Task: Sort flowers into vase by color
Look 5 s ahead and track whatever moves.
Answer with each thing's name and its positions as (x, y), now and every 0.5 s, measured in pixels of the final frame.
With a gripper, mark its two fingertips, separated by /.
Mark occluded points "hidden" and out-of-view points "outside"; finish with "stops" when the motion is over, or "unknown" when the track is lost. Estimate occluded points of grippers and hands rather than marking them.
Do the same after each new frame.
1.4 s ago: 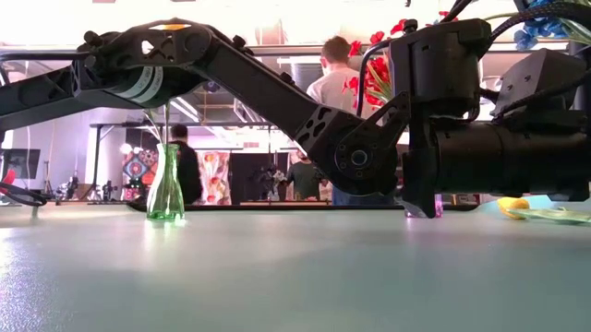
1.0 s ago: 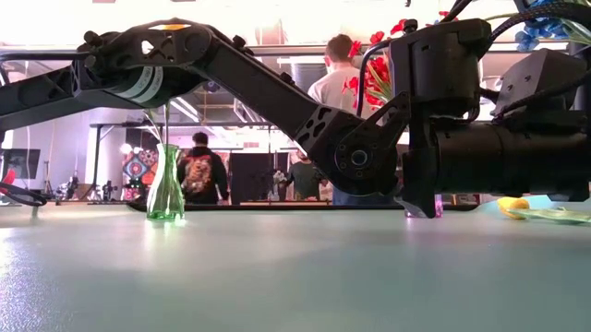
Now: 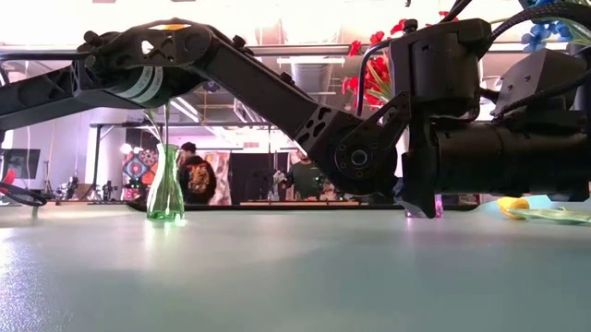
robot's left gripper: outside outside outside outside outside outside outside outside outside outside (589, 118)/outside

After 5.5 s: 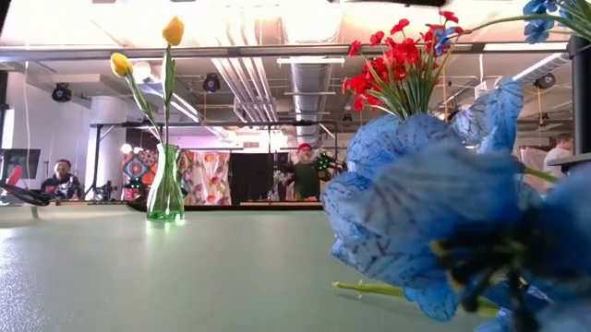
blue flower bunch: (469, 218) (469, 218) (469, 218) (477, 218) (490, 219) (501, 219) (501, 224) (496, 229) (442, 204) (388, 186) (362, 198)
robot's left gripper: (460, 8)/outside outside outside outside outside outside outside outside (550, 112)/(551, 112) (425, 129)/(425, 129) (398, 183)/(398, 183)

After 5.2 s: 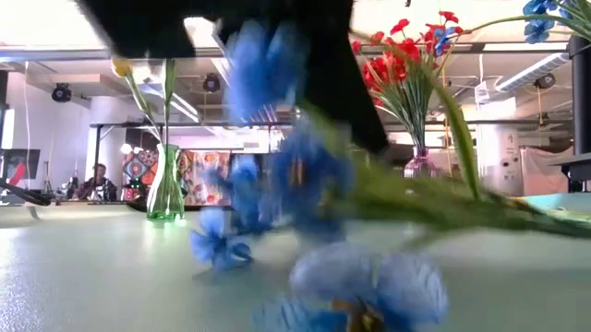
blue flower bunch: (340, 198) (241, 206) (207, 217) (205, 218) (205, 218) (207, 215) (212, 208) (217, 201) (221, 122) (256, 36) (281, 10)
robot's left gripper: (371, 160)/(371, 160) (275, 146)/(275, 146) (241, 164)/(234, 171) (196, 141)/(176, 158) (175, 57)/(151, 63) (339, 12)/outside (306, 225)/(308, 250) (306, 235)/(306, 241) (302, 132)/(302, 132) (334, 23)/(334, 23) outside

